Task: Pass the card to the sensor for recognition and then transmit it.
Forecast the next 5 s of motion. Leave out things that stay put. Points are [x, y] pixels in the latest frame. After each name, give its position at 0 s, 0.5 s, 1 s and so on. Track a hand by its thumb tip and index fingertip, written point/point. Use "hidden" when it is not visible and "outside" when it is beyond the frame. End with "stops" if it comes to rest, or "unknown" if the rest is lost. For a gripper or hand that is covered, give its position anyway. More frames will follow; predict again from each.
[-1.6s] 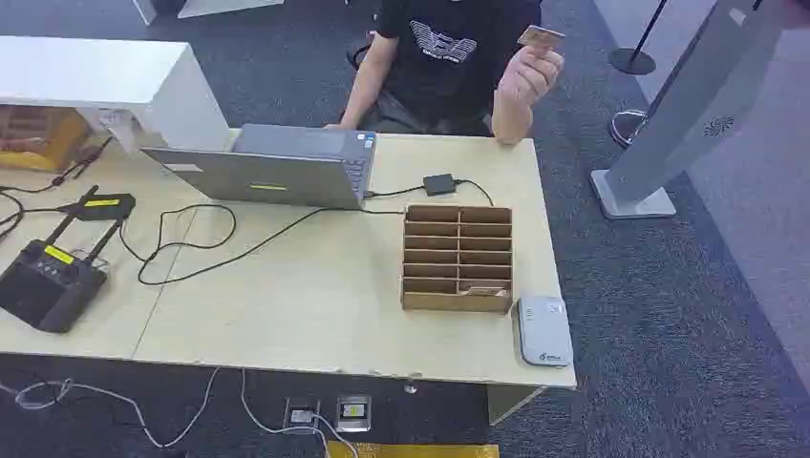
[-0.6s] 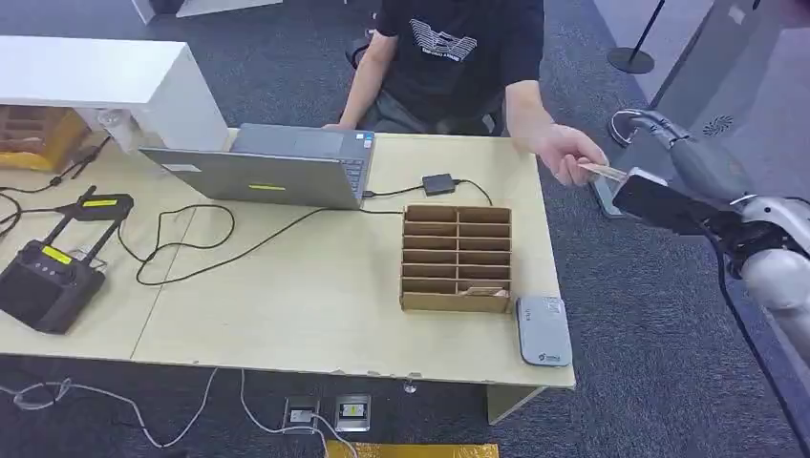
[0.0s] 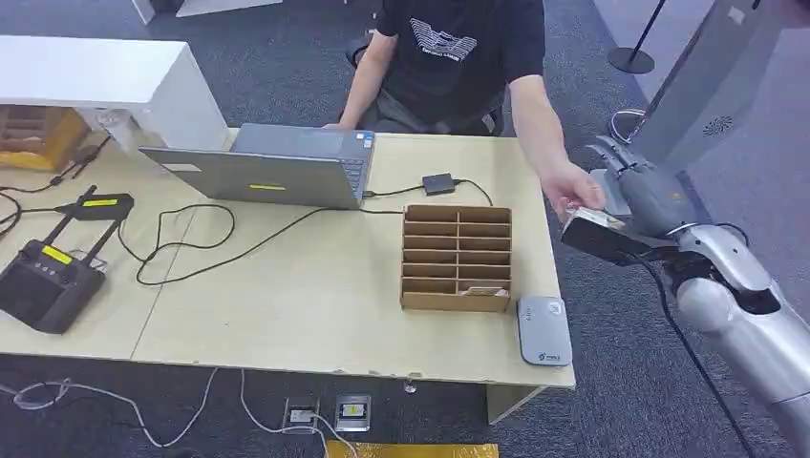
printed ID card: [601, 218] [623, 211] [645, 204] [654, 202] [632, 228] [593, 277] [555, 314] [545, 316] [564, 307] [580, 309] [570, 315]
robot hand: [597, 207]/[587, 147] [620, 202]/[619, 158] [643, 197]/[651, 169] [655, 195]/[668, 176] [634, 222]/[642, 204] [591, 274]/[594, 259] [553, 311]/[559, 297] [543, 314]/[548, 300] [564, 305]/[573, 290] [585, 302]/[595, 286] [571, 312]/[578, 299]
human hand on the right: [596, 204]/[583, 215] [574, 191]/[572, 200] [552, 178]/[560, 186] [490, 144]/[494, 147] [413, 107]/[403, 104] [408, 110]/[398, 106] stops

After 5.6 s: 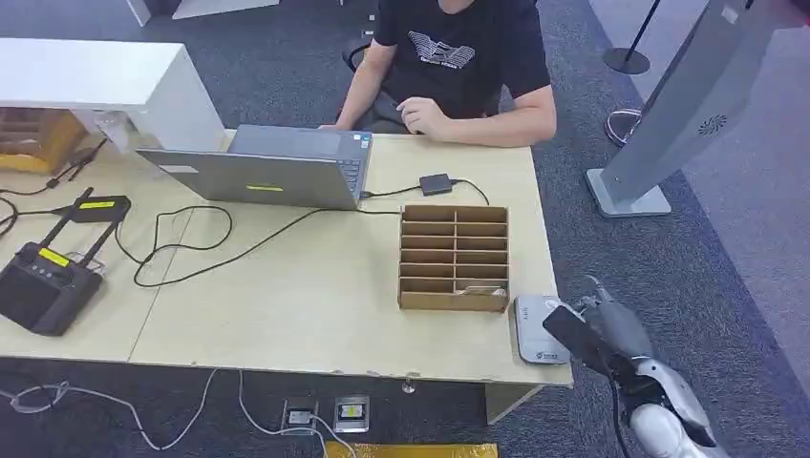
printed ID card: [572, 316] [639, 254] [664, 197] [598, 174] [534, 166] [500, 156] [447, 124] [406, 141] stops
robot hand: [576, 314]/[585, 300] [644, 253]/[654, 239] [672, 196]/[683, 181] [606, 173]/[615, 157] [543, 169]/[549, 153] [527, 185]/[537, 159] [527, 201]/[544, 155] [539, 217]/[553, 170] [547, 260]/[566, 191] [532, 293]/[551, 215] [484, 311]/[497, 244]
human hand on the right: [406, 110]/[397, 108] [436, 107]/[430, 107] [482, 115]/[499, 128] [506, 131]/[539, 146] [515, 155]/[532, 161] [497, 148]/[502, 155] [457, 118]/[447, 130] [404, 131]/[400, 139] [401, 135]/[396, 143] stops

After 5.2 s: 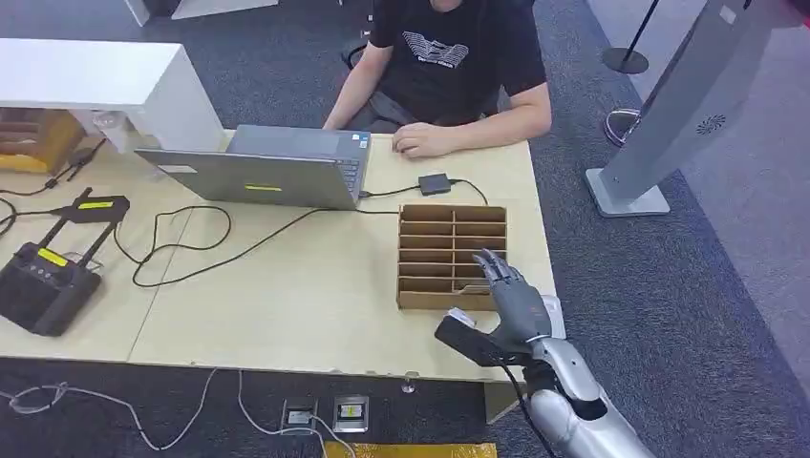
robot hand: [464, 318]/[475, 256] [458, 311]/[466, 252] [456, 312]/[470, 243] [456, 317]/[465, 250] [457, 318]/[461, 256] [459, 310]/[462, 259] [461, 302]/[463, 261] [461, 301]/[466, 258] [463, 313]/[477, 249] [473, 308]/[483, 256] [484, 294]/[486, 274]

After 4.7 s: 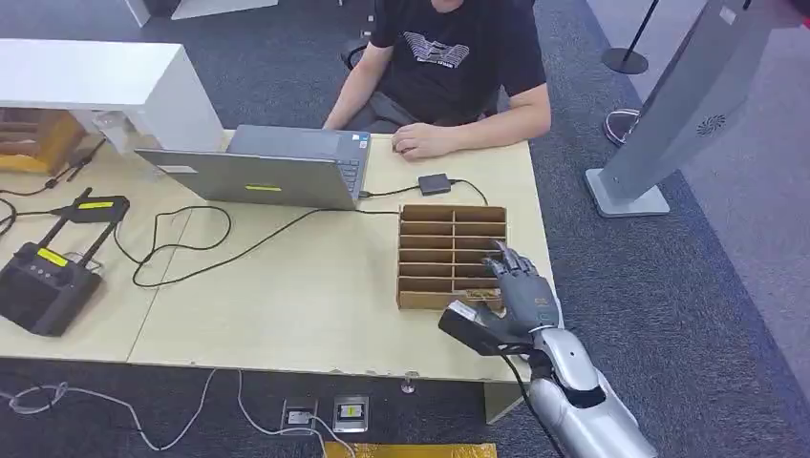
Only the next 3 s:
tan and white card: [482, 291] [476, 289] [475, 255] [507, 187] [621, 87] [571, 90] [520, 93]
robot hand: [478, 305]/[485, 261] [482, 292]/[482, 276] [481, 257]/[480, 243] [513, 185]/[517, 171] [626, 79]/[646, 68] [574, 89]/[588, 72] [522, 99]/[529, 76]
human hand on the right: [400, 137]/[394, 144] [399, 137]/[393, 144] [398, 134]/[392, 144] [408, 126]/[405, 140] [459, 101]/[462, 123] [475, 99]/[485, 106] [492, 98]/[508, 88]

